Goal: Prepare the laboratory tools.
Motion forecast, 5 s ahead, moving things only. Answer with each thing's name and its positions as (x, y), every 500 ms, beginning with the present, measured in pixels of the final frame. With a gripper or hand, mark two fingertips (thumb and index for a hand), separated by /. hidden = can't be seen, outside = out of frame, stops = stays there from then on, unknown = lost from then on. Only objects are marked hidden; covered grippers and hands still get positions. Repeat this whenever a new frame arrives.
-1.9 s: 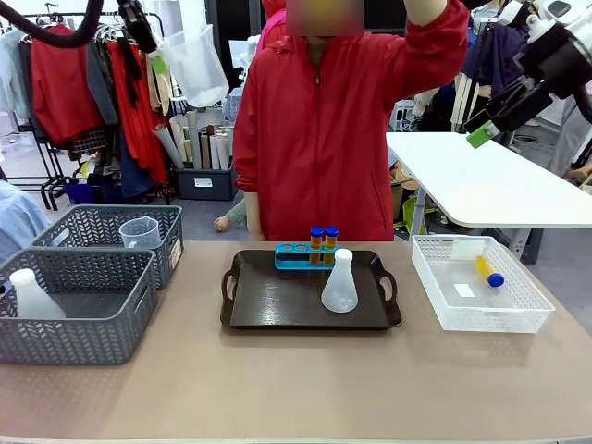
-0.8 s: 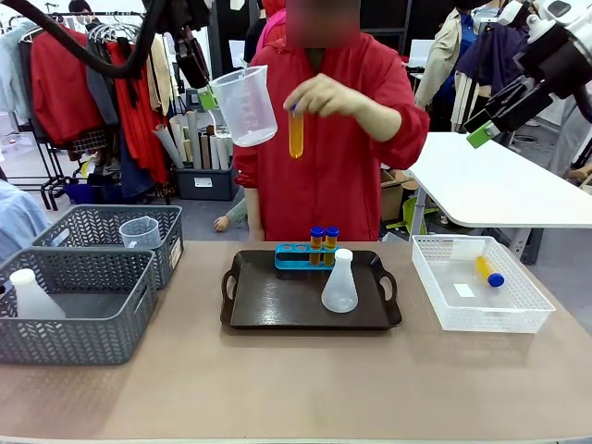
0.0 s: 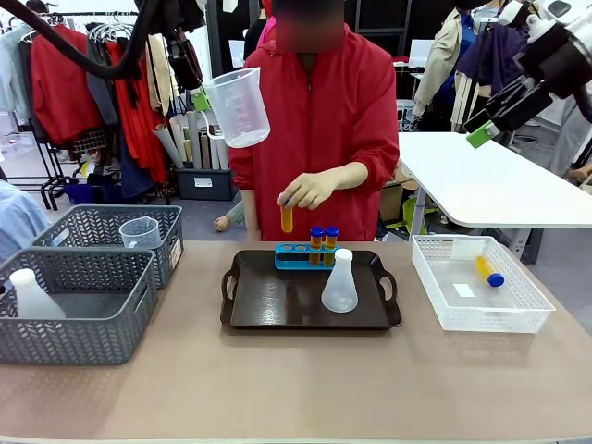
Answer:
clear plastic measuring jug: (238, 108) (238, 109) (216, 120) (236, 130) (256, 140) (276, 178) (280, 215) (281, 218) (284, 227) (287, 251) (289, 269)
blue-capped test tube with orange liquid: (287, 212) (300, 231) (302, 246) stops
blue-capped test tube with orange liquid: (489, 272) (489, 272) (489, 272) (489, 272) (489, 272) (489, 272) (478, 273) (455, 246) (415, 158) (381, 110) (342, 66)
hand on the right: (290, 198)/(279, 202) (302, 216)/(292, 217) (306, 231)/(298, 236) (365, 239)/(369, 242) (424, 247)/(439, 249) (470, 260)/(492, 268) (472, 277)/(487, 282) (456, 238)/(471, 244) (427, 143)/(417, 151) (393, 93)/(382, 86) (349, 43)/(339, 37)
robot's left gripper: (205, 109)/(205, 107) (204, 110)/(205, 108) (183, 119)/(184, 117) (185, 123)/(186, 120) (209, 121)/(210, 118) (243, 167)/(245, 164) (249, 206)/(252, 202) (251, 210)/(253, 206) (253, 217)/(256, 214) (262, 243)/(264, 240) (266, 265)/(268, 262)

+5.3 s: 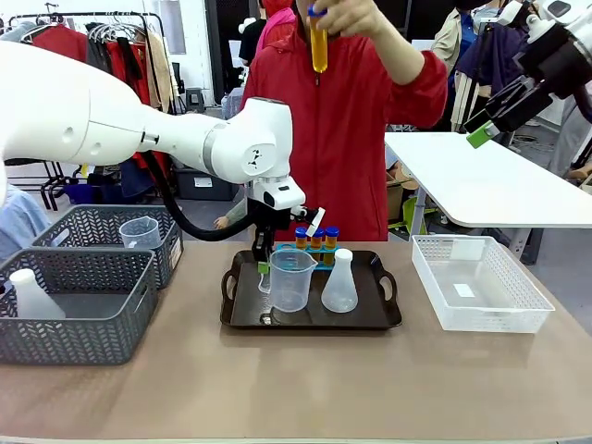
blue-capped test tube with orange liquid: (318, 39) (321, 9) (321, 2) (320, 3) (317, 20) (297, 141) (288, 215) (287, 242) stops
hand on the right: (323, 12)/(314, 7) outside outside outside (326, 3)/(314, 0) (303, 124)/(294, 123) (293, 200)/(285, 200) (291, 226)/(283, 228) (319, 205)/(329, 217) (341, 206)/(359, 219) (356, 224)/(361, 235)
hand on the left: outside outside outside outside (263, 242)/(257, 253) (260, 243)/(255, 253) (254, 243)/(248, 253) (245, 244)/(240, 254) (244, 245)/(238, 256) (246, 245)/(240, 256) (256, 233)/(253, 241)
robot's left gripper: (265, 272)/(266, 268) (259, 272)/(261, 267) (251, 271)/(257, 256) (245, 263)/(252, 243) (247, 263)/(253, 244) (244, 261)/(249, 241) (213, 232)/(216, 214) (200, 212)/(202, 197) (186, 173)/(184, 163) (183, 161)/(180, 149) (184, 161)/(181, 149)

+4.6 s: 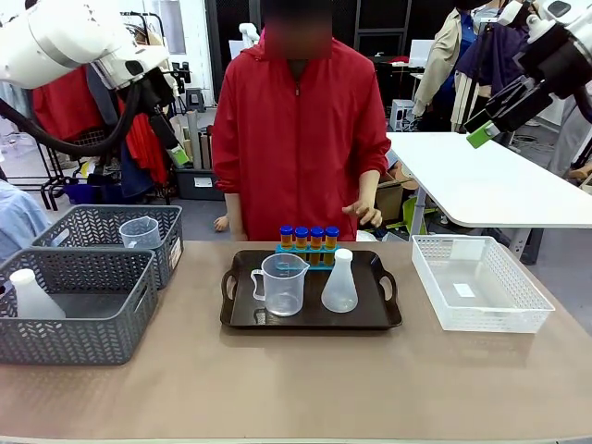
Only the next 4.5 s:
hand on the right: (343, 210)/(362, 222) (359, 228)/(361, 239) outside outside outside outside outside outside outside outside
hand on the left: (246, 245)/(240, 255) (259, 230)/(256, 238) outside outside outside outside outside outside outside outside
robot's left gripper: (183, 163)/(181, 151) (184, 155)/(181, 143) (175, 131)/(174, 121) (165, 119)/(167, 108) (164, 113)/(166, 102) stops

